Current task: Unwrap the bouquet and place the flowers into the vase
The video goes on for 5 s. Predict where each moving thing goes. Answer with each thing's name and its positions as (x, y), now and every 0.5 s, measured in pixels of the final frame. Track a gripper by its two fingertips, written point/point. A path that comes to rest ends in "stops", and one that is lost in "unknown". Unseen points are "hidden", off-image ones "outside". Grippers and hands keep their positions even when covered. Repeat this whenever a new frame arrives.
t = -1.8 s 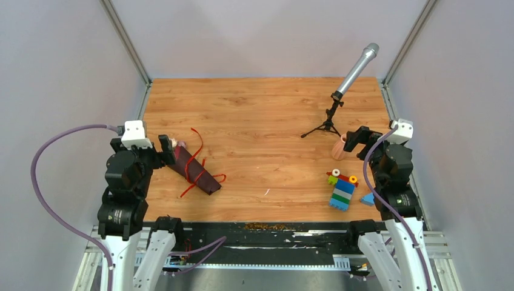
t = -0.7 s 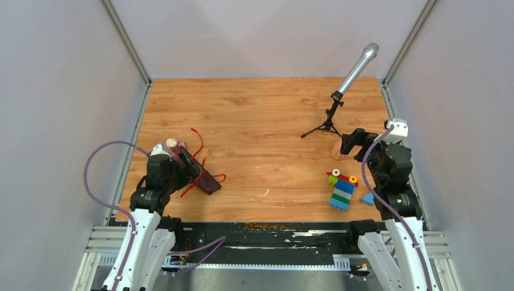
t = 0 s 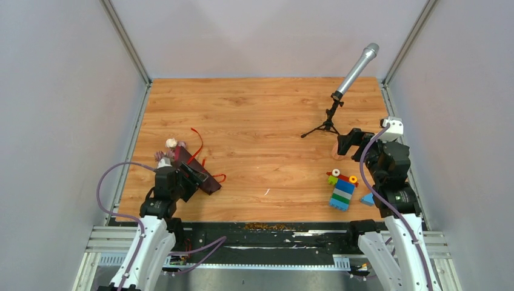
bouquet in maroon wrapping: (191, 166) (192, 167) (200, 143) (208, 122) (210, 124) (211, 125) (212, 123) (213, 121) (224, 129) (240, 140) (245, 138)
red ribbon: (198, 168) (198, 168) (209, 150) (219, 136) (220, 140) (222, 143) (222, 141) (222, 140) (225, 146) (229, 155) (231, 154)
robot's left gripper: (196, 188)/(206, 176) (201, 187)/(207, 180) (211, 168)/(211, 168) (219, 151)/(219, 151) (221, 156)/(221, 156) (221, 155)/(221, 155) (220, 149)/(220, 149) (221, 151)/(221, 151) (221, 150)/(221, 150) (246, 174)/(246, 174) (247, 164)/(247, 164)
robot's right gripper: (339, 136)/(364, 139) (336, 136)/(361, 139) (328, 139)/(352, 139) (273, 155)/(285, 147) (236, 161)/(241, 153) (238, 155)/(244, 148) (253, 168)/(262, 157) (233, 163)/(240, 154) (254, 142)/(254, 142) (223, 114)/(229, 107) (248, 137)/(270, 122)

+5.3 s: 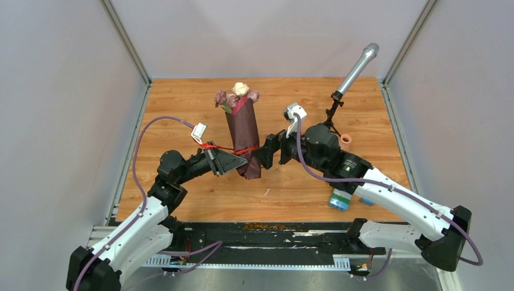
bouquet in maroon wrapping: (243, 130) (239, 126) (240, 127) (270, 103) (301, 79) (296, 93) (268, 136) (261, 146) (257, 152) (253, 158) (253, 158)
red ribbon: (231, 150) (228, 148) (228, 149) (246, 132) (264, 115) (305, 138) (291, 154) (283, 159) (275, 162) (268, 165) (266, 166)
robot's left gripper: (247, 159)/(247, 159) (244, 157)/(244, 157) (245, 158)/(245, 158) (231, 149)/(240, 148) (197, 141)/(214, 134) (167, 137)/(187, 129) (169, 147)/(190, 142) (161, 146)/(183, 141) (157, 147)/(180, 142) (166, 146)/(188, 142) (199, 146)/(218, 146)
robot's right gripper: (252, 152)/(271, 140) (248, 153)/(255, 148) (246, 150)/(247, 149) (263, 135)/(264, 135) (299, 105)/(300, 105) (295, 117)/(296, 116) (274, 153)/(275, 152) (262, 164)/(264, 163) (251, 174)/(260, 166) (237, 162)/(251, 153) (265, 158)/(278, 153)

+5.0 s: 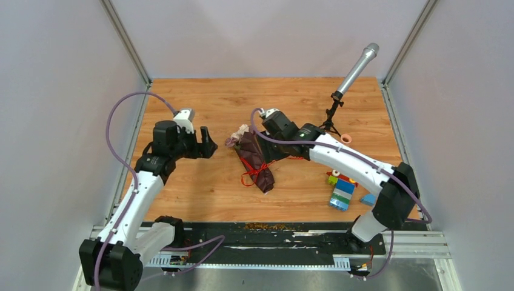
robot's left gripper: (198, 145)/(217, 146) (234, 161)/(248, 159) (240, 160)/(249, 156) (241, 161)/(247, 159) (246, 160)/(246, 160) (248, 163)/(248, 163) (251, 166)/(251, 166) (251, 167)/(251, 167) (251, 167)/(251, 167) (251, 166)/(251, 166) (247, 165)/(247, 165)
robot's right gripper: (265, 158)/(278, 153) (283, 151)/(294, 149) (284, 148)/(295, 146) (285, 149)/(295, 147) (292, 149)/(302, 149) (294, 155)/(301, 161) (307, 152)/(313, 157) (310, 149)/(316, 152) (312, 153)/(319, 156) (315, 153)/(318, 154) (314, 153)/(314, 153)

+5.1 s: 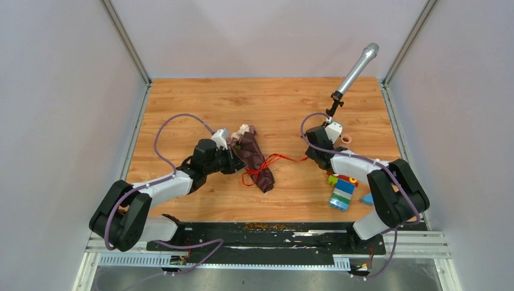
red ribbon: (268, 165) (265, 166) (261, 166) (258, 162) (257, 159) (260, 161) (259, 159) (259, 157) (261, 157) stops
robot's left gripper: (246, 164)/(246, 164) (239, 160)/(239, 160) (232, 160)/(232, 160) (229, 159)/(229, 159) (224, 158)/(224, 158) (218, 159)/(218, 159) (212, 158)/(212, 158) (207, 159)/(207, 159) (199, 158)/(199, 158) (196, 157)/(196, 157) (193, 157)/(193, 157)
robot's right gripper: (312, 150)/(312, 151) (312, 143)/(313, 143) (324, 149)/(325, 149) (326, 150)/(327, 151) (327, 149)/(328, 149) (332, 146)/(332, 147) (338, 142)/(338, 143) (347, 136)/(348, 137) (354, 136)/(355, 137) (359, 137)/(360, 137) (363, 135)/(364, 136)

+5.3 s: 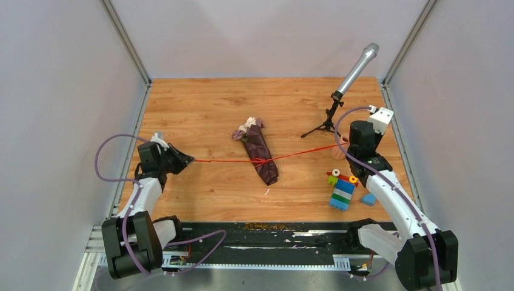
red ribbon: (266, 159) (271, 159) (275, 159) (277, 160) stops
robot's left gripper: (193, 158)/(193, 158) (192, 159)/(192, 159) (192, 158)/(192, 158) (190, 157)/(190, 157) (186, 158)/(186, 158) (176, 164)/(187, 153) (209, 153)/(223, 153) (249, 167)/(258, 171) (253, 167)/(260, 169) (256, 163)/(261, 165) (259, 165)/(259, 165)
robot's right gripper: (371, 135)/(372, 135) (389, 134)/(390, 135) (403, 138)/(404, 138) (412, 142)/(413, 143) (416, 146)/(417, 146) (407, 134)/(426, 152) (355, 112)/(375, 116) (285, 153)/(296, 148) (276, 158)/(284, 154) (275, 158)/(282, 156) (274, 158)/(280, 156)

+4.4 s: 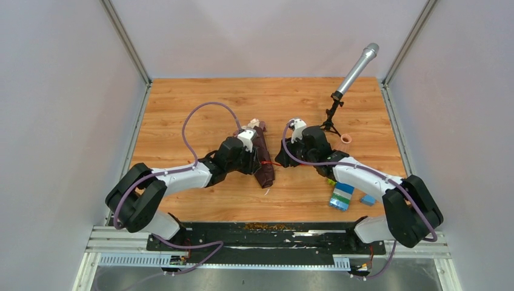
robot's left gripper: (255, 163)/(261, 166) (258, 164)/(260, 165) (259, 163)/(259, 163) (257, 163)/(257, 163) (253, 162)/(253, 162) (246, 163)/(246, 163) (241, 165)/(245, 166) (238, 160)/(247, 162) (243, 164)/(251, 166) stops
robot's right gripper: (276, 159)/(282, 156) (274, 158)/(280, 156) (266, 161)/(271, 158) (264, 161)/(270, 158) (268, 161)/(273, 159) (273, 162)/(274, 162) (276, 162)/(277, 161) (269, 161)/(276, 157) (265, 161)/(271, 156) (262, 162)/(269, 156) (262, 160)/(263, 159)

